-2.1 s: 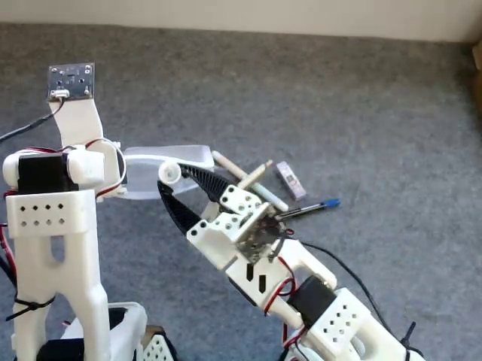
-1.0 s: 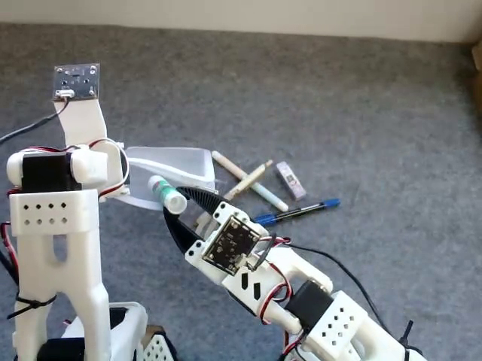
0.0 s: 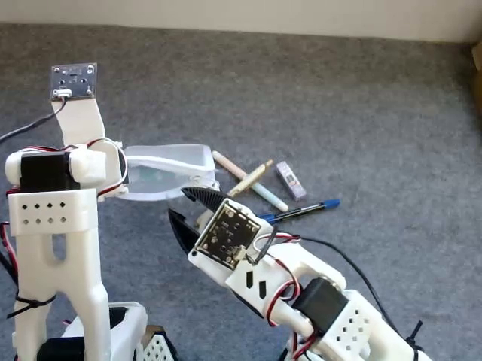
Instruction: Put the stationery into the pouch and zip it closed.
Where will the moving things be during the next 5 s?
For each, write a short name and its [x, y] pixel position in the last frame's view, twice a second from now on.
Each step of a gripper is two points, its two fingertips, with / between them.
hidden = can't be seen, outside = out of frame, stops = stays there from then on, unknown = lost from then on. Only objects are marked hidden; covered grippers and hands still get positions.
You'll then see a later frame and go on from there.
translucent zipper pouch: [166, 173] [165, 173] [164, 172] [161, 172] [156, 172] [151, 172] [146, 171] stops
green and white glue stick: [151, 178] [150, 178] [149, 177] [146, 176] [141, 176] [136, 176] [132, 177] stops
left gripper: [122, 178]/[122, 172] [121, 177]/[121, 172] [120, 177]/[120, 172] [117, 177]/[117, 172] [112, 179]/[112, 174] [106, 182]/[106, 177] [102, 184]/[101, 179] stops
right gripper: [168, 209]/[182, 189] [184, 204]/[198, 183] [199, 198]/[214, 178] [227, 182]/[244, 164] [246, 178]/[265, 162] [258, 184]/[278, 171] [268, 190]/[290, 178] [276, 189]/[298, 179] [276, 189]/[298, 179] [277, 187]/[295, 179] [277, 186]/[292, 178]

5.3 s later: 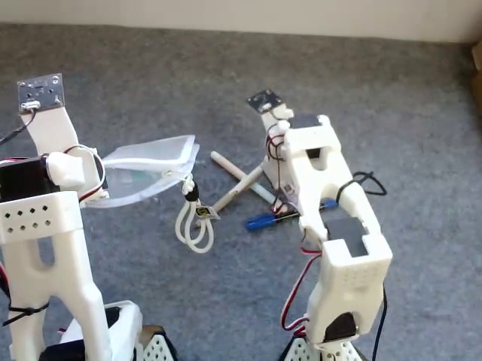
translucent zipper pouch: [146, 171] [146, 171] [147, 171] [155, 171] [171, 174] [176, 175] [176, 175] [178, 176] stops
green and white glue stick: [132, 177] [132, 177] [133, 177] [140, 177] [154, 177] stops
small lilac eraser: [287, 187] [295, 187] [294, 187] [280, 174] [260, 178] [215, 175] [183, 150] [168, 165] [172, 177] [175, 180] [179, 181]
left gripper: [102, 184]/[101, 179] [102, 184]/[101, 179] [103, 184]/[103, 179] [113, 183]/[112, 177] [127, 178]/[127, 173] [135, 177]/[135, 171] stops
right gripper: [278, 186]/[291, 178] [285, 184]/[299, 178] [284, 185]/[299, 178] [269, 175]/[287, 166] [246, 178]/[267, 166] [198, 174]/[220, 159] [166, 146]/[185, 132] [151, 162]/[167, 148] [157, 174]/[172, 160] [160, 179]/[174, 164] [165, 180]/[184, 157]

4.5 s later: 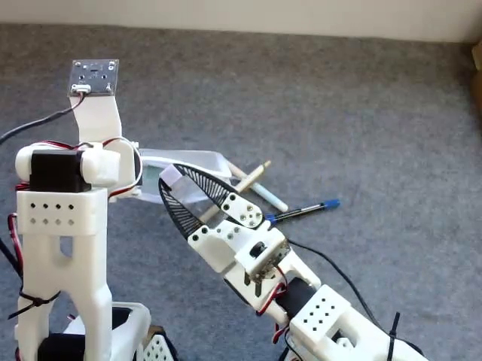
translucent zipper pouch: [181, 176] [181, 175] [181, 175] [177, 175] [151, 175] [141, 176] stops
green and white glue stick: [155, 176] [155, 175] [155, 175] [152, 174] [132, 171] [126, 175] [127, 178] stops
small lilac eraser: [175, 180] [179, 181] [179, 181] [177, 180] [156, 177] [150, 179] stops
left gripper: [136, 177]/[136, 171] [136, 177]/[136, 171] [136, 177]/[136, 171] [132, 176]/[132, 171] [105, 178]/[104, 173] [95, 183]/[94, 177] [96, 186]/[95, 180] stops
right gripper: [160, 179]/[174, 164] [165, 180]/[184, 157] [165, 187]/[183, 165] [179, 209]/[196, 185] [232, 187]/[252, 166] [276, 188]/[296, 177] [300, 202]/[312, 186] [310, 208]/[322, 190] [320, 212]/[315, 193] [322, 213]/[315, 196] [321, 210]/[315, 199]

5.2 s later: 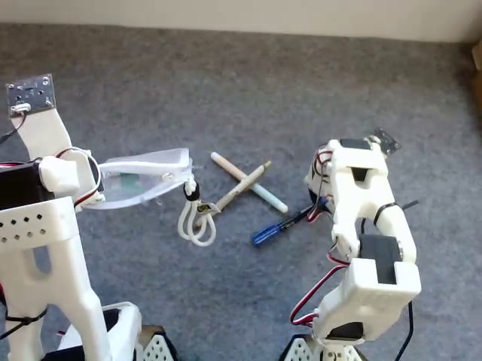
blue and black marker: [294, 219] [298, 209] [289, 211] [267, 205] [235, 191] [199, 176] [171, 160] [166, 160] [157, 175] [143, 196] [140, 197]
right gripper: [321, 208]/[316, 201] [325, 197]/[319, 190] [318, 192]/[313, 185] [286, 178]/[292, 173] [243, 164]/[258, 158] [203, 156]/[219, 146] [175, 147]/[193, 136] [166, 153]/[183, 142] [154, 176]/[167, 164] [139, 208]/[146, 194] [138, 205]/[147, 193]

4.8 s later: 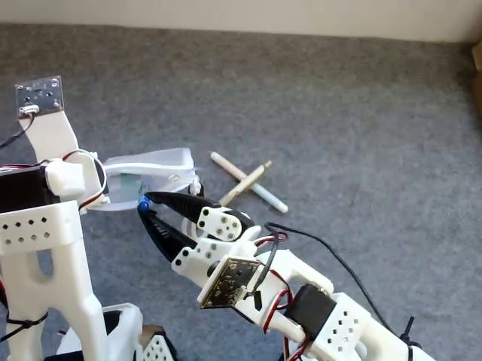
blue and black marker: [143, 197] [137, 191] [134, 177] stops
right gripper: [139, 208]/[146, 194] [138, 203]/[150, 187] [140, 202]/[158, 174] [177, 178]/[197, 160] [218, 142]/[242, 129] [229, 151]/[248, 138] [241, 166]/[255, 151] [249, 177]/[258, 160] [254, 180]/[254, 162] [259, 181]/[251, 166] [259, 181]/[250, 167]

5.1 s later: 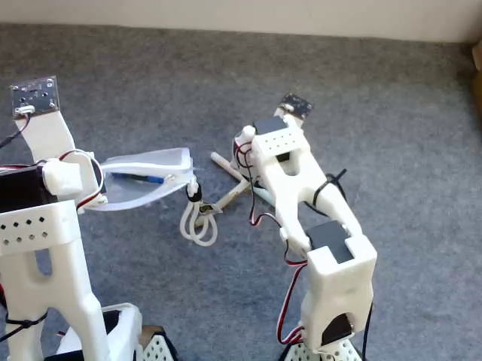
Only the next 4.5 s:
beige pen: [234, 193] [234, 193] [234, 194] [236, 190] [240, 181] [254, 169] [265, 153] [233, 174] [201, 178] [168, 182]
right gripper: [259, 181]/[250, 167] [260, 178]/[250, 165] [258, 176]/[251, 168] [258, 170]/[250, 163] [258, 159]/[249, 153] [262, 140]/[275, 137] [274, 123]/[291, 123] [236, 154]/[262, 146] [199, 169]/[219, 157] [162, 184]/[176, 168]

